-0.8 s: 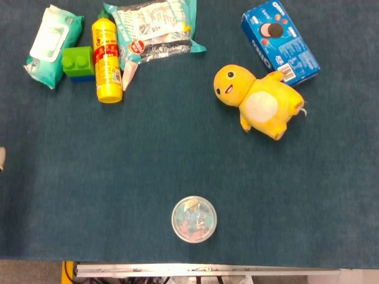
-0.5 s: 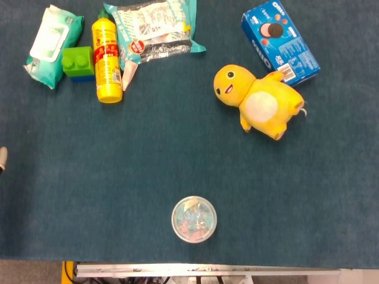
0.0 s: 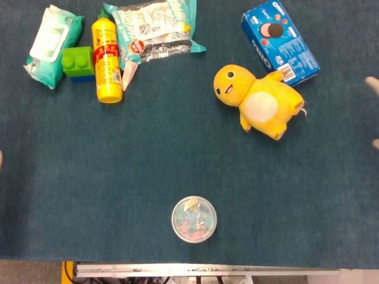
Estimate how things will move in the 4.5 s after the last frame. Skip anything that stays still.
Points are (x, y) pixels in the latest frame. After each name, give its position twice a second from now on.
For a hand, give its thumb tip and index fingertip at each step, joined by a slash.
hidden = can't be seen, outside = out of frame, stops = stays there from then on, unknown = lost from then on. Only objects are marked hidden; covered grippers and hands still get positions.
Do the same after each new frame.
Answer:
yellow plush toy: (259, 101) (259, 101) (259, 101) (258, 101) (263, 99) (261, 100) (265, 97) (262, 100) (266, 96) (262, 98)
left robot hand: (0, 152)/(0, 114) (0, 156)/(0, 118) (0, 159)/(0, 121) (0, 160)/(0, 122) (2, 159)/(0, 121) (2, 160)/(0, 122) (5, 159)/(0, 122) (4, 160)/(0, 122) (6, 159)/(0, 121) (6, 156)/(0, 118)
right robot hand: (374, 143)/(367, 79) (318, 148)/(302, 90) (271, 151)/(245, 100) (260, 151)/(232, 105) (271, 150)/(243, 102) (268, 154)/(239, 107) (275, 150)/(248, 103) (268, 155)/(240, 108) (275, 149)/(248, 102) (280, 144)/(260, 91)

